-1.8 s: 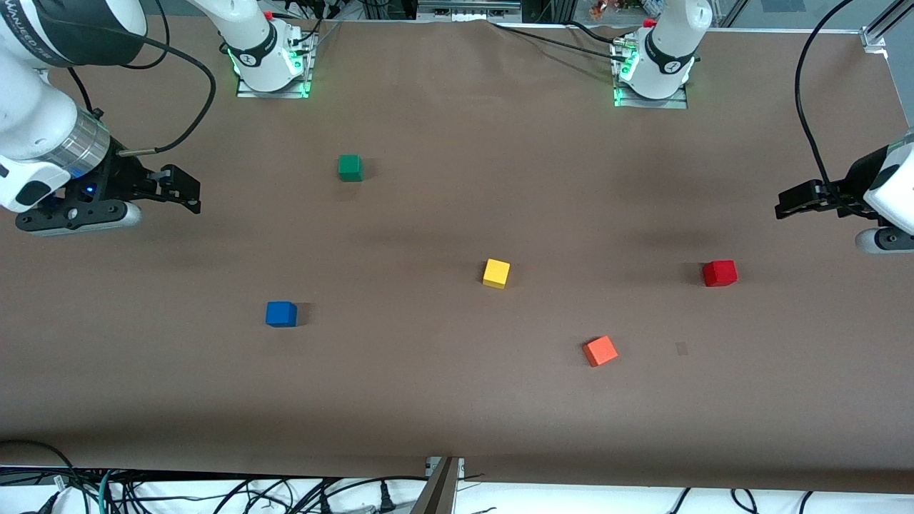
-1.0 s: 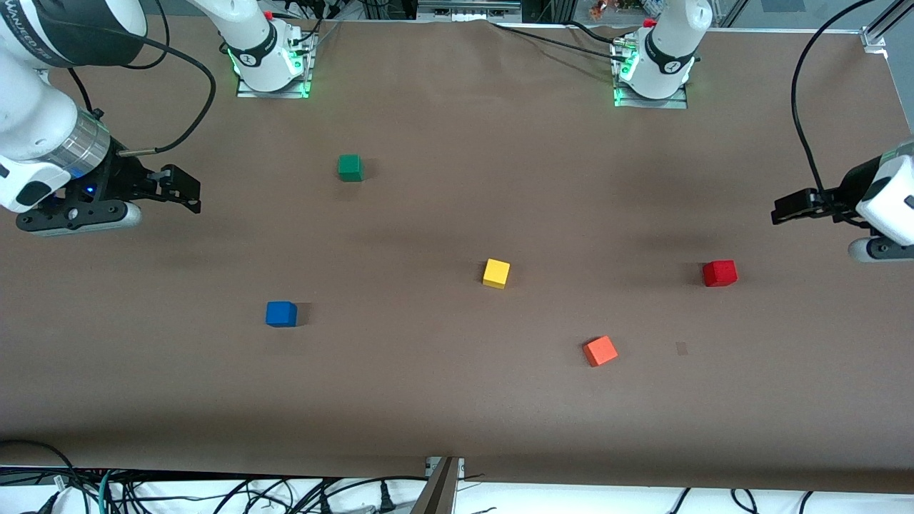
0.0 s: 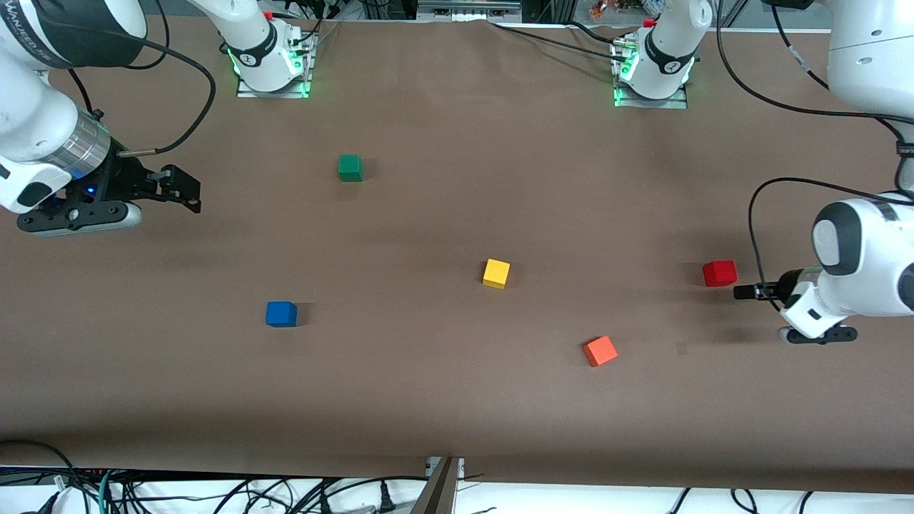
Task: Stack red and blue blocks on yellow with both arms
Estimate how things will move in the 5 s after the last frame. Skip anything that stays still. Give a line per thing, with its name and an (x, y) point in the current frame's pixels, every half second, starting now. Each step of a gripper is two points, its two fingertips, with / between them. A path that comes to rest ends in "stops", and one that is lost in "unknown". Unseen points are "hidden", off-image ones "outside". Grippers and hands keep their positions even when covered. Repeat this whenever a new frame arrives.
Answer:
red block: (720, 273) (718, 276) (717, 278) (716, 281) (638, 271) (558, 260) (507, 257) (501, 262) stops
blue block: (281, 314) (281, 314) (281, 314) (281, 314) (281, 314) (281, 314) (282, 313) (283, 310) (284, 308) (284, 305) (331, 283)
robot's left gripper: (737, 293)/(777, 291) (716, 284)/(753, 282) (706, 272)/(739, 270) (708, 278)/(730, 278) (631, 278)/(657, 279) (516, 246)/(540, 252) (491, 240)/(514, 248) (486, 245)/(508, 253) (486, 251)/(508, 259) (487, 256)/(509, 263) (487, 261)/(509, 269)
robot's right gripper: (141, 215)/(196, 209) (141, 215)/(196, 209) (150, 225)/(204, 219) (204, 274)/(249, 268) (232, 310)/(274, 305) (251, 325)/(291, 322) (265, 322)/(296, 321) (270, 322)/(292, 321) (266, 325)/(289, 324) (268, 316)/(292, 314) (305, 303)/(329, 303)

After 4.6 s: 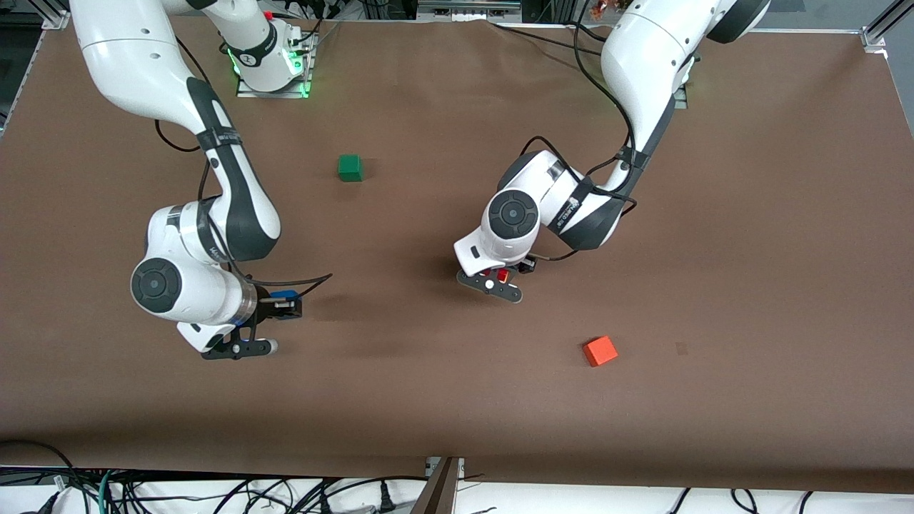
blue block: (284, 304) (345, 276) (407, 249) (430, 241) (425, 246) (423, 248) (438, 252) (481, 259) (498, 261) stops
robot's left gripper: (488, 258)/(509, 266) (487, 261)/(509, 269) (488, 261)/(509, 269) (488, 260)/(510, 269) (489, 260)/(510, 268) (483, 261)/(521, 275) (574, 305)/(623, 312) (768, 307)/(823, 297) (771, 283)/(825, 271) (770, 239)/(827, 229) (767, 218)/(821, 209)
robot's right gripper: (271, 314)/(294, 312) (322, 295)/(346, 296) (394, 251)/(420, 254) (414, 245)/(440, 249) (410, 248)/(436, 252) (403, 253)/(429, 257) (414, 253)/(440, 257) (469, 264)/(494, 267) (488, 265)/(511, 269) (483, 259)/(507, 263) (481, 259)/(504, 263)

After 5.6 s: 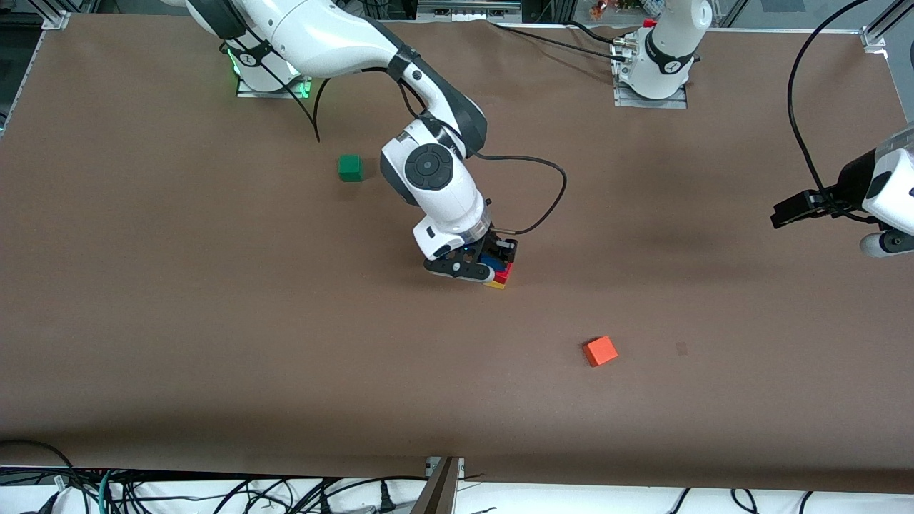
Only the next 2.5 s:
robot's right gripper: (481, 260)/(504, 264) (482, 261)/(505, 265) (478, 260)/(509, 266) (432, 275)/(474, 284) (282, 256)/(331, 262) (185, 212)/(233, 214)

